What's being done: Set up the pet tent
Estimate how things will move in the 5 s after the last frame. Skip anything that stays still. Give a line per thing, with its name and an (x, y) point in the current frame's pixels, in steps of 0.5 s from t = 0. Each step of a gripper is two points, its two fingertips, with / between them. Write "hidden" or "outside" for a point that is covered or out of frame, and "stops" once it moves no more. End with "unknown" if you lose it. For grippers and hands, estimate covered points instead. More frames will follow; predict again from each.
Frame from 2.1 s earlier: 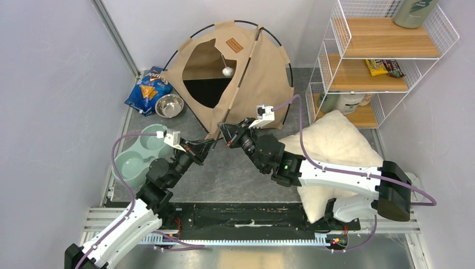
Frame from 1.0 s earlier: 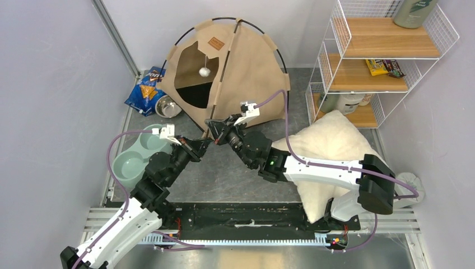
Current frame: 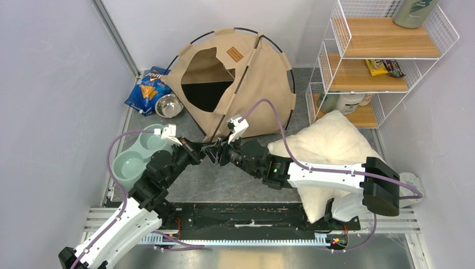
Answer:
tan fabric pet tent: (230, 82) (232, 83) (234, 84) (235, 84) (235, 83) (235, 83) (236, 83) (235, 83) (235, 83) (235, 88) (234, 98)
robot's left gripper: (212, 142)/(212, 142) (212, 144)/(212, 144) (209, 147)/(209, 147) (210, 147)/(210, 147) (207, 146)/(207, 146) (207, 146)/(207, 146) (207, 146)/(207, 146) (207, 147)/(207, 147) (208, 146)/(208, 146) (207, 148)/(207, 148) (201, 150)/(205, 151)
robot's right gripper: (203, 147)/(210, 144) (205, 147)/(205, 147) (214, 142)/(214, 142) (212, 135)/(212, 135) (210, 131)/(210, 131) (208, 127)/(208, 127) (209, 128)/(209, 128) (210, 131)/(210, 131) (207, 131)/(207, 131) (205, 135)/(205, 135) (205, 142)/(205, 142)

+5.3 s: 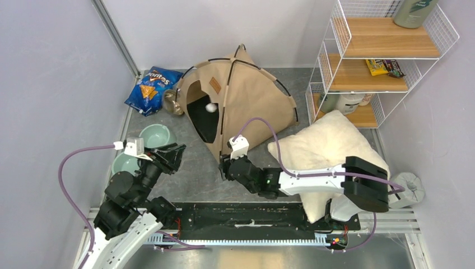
tan fabric pet tent: (233, 104) (233, 105) (233, 105) (233, 103) (225, 95) (223, 92) (229, 94) stops
steel bowl: (174, 102) (175, 102) (175, 102) (174, 104) (164, 105) stops
robot's left gripper: (177, 143)/(185, 144) (176, 143)/(184, 143) (172, 143)/(181, 144) (175, 149)/(183, 149) (171, 150)/(179, 150) (173, 151)/(181, 150) (175, 151)/(183, 151) stops
robot's right gripper: (219, 165)/(230, 160) (229, 162)/(247, 154) (219, 104)/(239, 102) (227, 97)/(228, 97) (227, 86)/(227, 86) (227, 82)/(227, 82) (246, 80)/(246, 80) (242, 89)/(254, 81) (285, 98)/(308, 101) (309, 130)/(327, 143) (311, 139)/(323, 155)

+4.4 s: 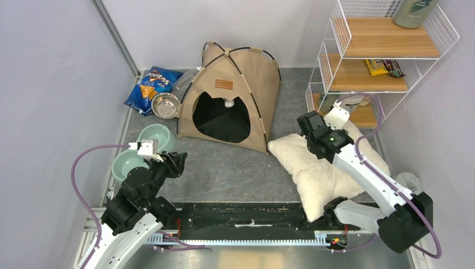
tan fabric pet tent: (229, 98) (229, 98) (229, 98) (229, 98) (229, 98) (229, 98) (229, 98) (231, 87) stops
white fluffy cushion: (328, 163) (329, 161) (330, 154) (332, 148) (325, 139) (301, 133) (284, 131) (281, 134) (269, 135) (262, 127) (254, 124)
robot's left gripper: (178, 152)/(186, 152) (177, 152)/(185, 152) (177, 152)/(185, 152) (179, 151)/(188, 151) (185, 130)/(195, 131) (171, 101)/(183, 100) (179, 94)/(190, 93) (195, 94)/(199, 94) (195, 100)/(203, 100) (193, 107)/(199, 106) (199, 107)/(199, 107)
robot's right gripper: (309, 130)/(328, 143) (311, 138)/(324, 155) (318, 144)/(318, 144) (339, 125)/(339, 125) (328, 128)/(328, 128) (300, 131)/(300, 131) (287, 130)/(287, 130) (284, 131)/(284, 131) (268, 127)/(268, 127) (258, 119)/(258, 119) (256, 119)/(256, 119)

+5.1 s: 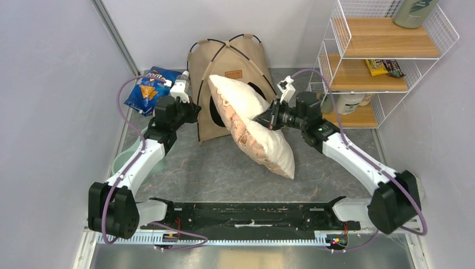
white fluffy cushion: (252, 126) (247, 131) (253, 126) (250, 126) (247, 128) (244, 129) (241, 131) (243, 124) (245, 123) (245, 122) (242, 120)
robot's right gripper: (254, 121)/(254, 121) (248, 128)/(248, 128) (258, 123)/(258, 123) (247, 118)/(247, 118) (242, 114)/(262, 116) (261, 122)/(282, 123) (260, 123)/(260, 123) (259, 102)/(259, 102) (252, 106)/(271, 103) (265, 121)/(287, 121) (264, 126)/(264, 126)

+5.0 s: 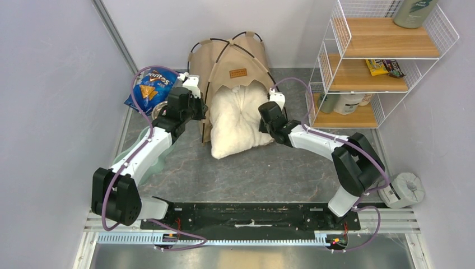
white fluffy cushion: (242, 120) (239, 115) (240, 117) (240, 117) (240, 116) (242, 114) (246, 108) (242, 107) (241, 108) stops
robot's right gripper: (263, 124)/(263, 124) (252, 97)/(252, 97) (252, 105)/(270, 107) (237, 118)/(256, 112) (227, 127)/(234, 123) (234, 120)/(234, 120) (242, 104)/(242, 104) (229, 102)/(229, 102) (235, 100)/(250, 103) (251, 114)/(269, 118) (257, 96)/(257, 96)

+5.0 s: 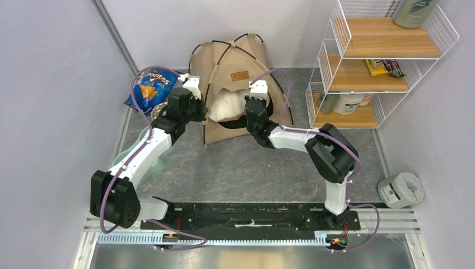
white fluffy cushion: (239, 105) (242, 106) (242, 108) (244, 107) (245, 108) stops
robot's right gripper: (257, 95)/(257, 95) (256, 103)/(259, 102) (255, 107)/(271, 107) (234, 126)/(240, 125) (217, 116)/(227, 116) (242, 120)/(261, 120) (271, 93)/(294, 88) (275, 91)/(277, 89) (286, 87)/(296, 82) (279, 84)/(280, 83) (298, 88)/(298, 88)

